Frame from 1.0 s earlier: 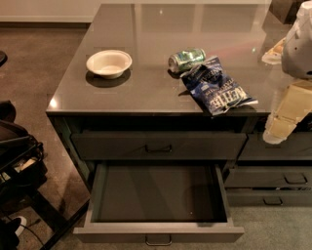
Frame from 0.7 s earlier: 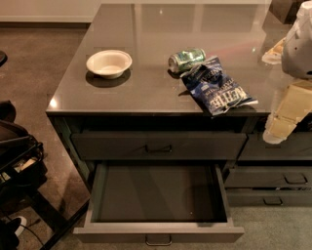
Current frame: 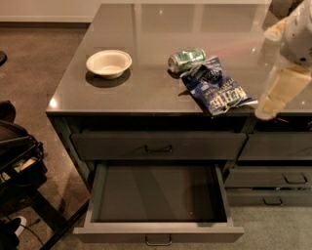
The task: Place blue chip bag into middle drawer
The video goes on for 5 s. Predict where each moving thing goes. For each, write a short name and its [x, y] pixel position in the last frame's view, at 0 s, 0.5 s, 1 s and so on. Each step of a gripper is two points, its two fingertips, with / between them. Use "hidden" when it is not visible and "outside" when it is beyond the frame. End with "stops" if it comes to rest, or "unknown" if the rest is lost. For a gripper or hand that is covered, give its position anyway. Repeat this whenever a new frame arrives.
blue chip bag: [216, 86] [216, 86] [216, 86] [216, 88] [215, 88] [217, 85] [218, 82] [219, 80] [224, 82] [240, 77] [251, 103]
robot gripper: [263, 117]/[267, 36] [239, 104]/[249, 37] [215, 90]/[231, 39] [209, 101]/[221, 60] [206, 103]/[216, 70] [205, 98]/[211, 78] [206, 94]/[210, 81] [208, 90]/[210, 83] [214, 92]/[215, 87] [224, 87]/[226, 81] [232, 110]/[234, 104]

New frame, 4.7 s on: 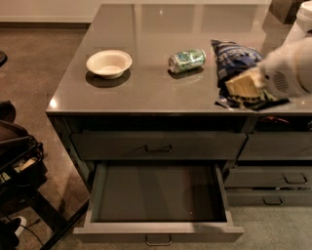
blue chip bag: [245, 78] [254, 116] [254, 134] [244, 149] [223, 180] [218, 184] [212, 188] [207, 191] [197, 192] [185, 193] [182, 198]
robot gripper: [227, 87]/[229, 81] [235, 121]/[236, 116] [235, 137]/[236, 133] [227, 151]/[228, 147] [209, 179]/[210, 176] [204, 183]/[205, 180] [200, 187]/[201, 184] [195, 190]/[196, 188] [186, 191]/[187, 189] [176, 193]/[177, 190] [172, 197]/[174, 195]

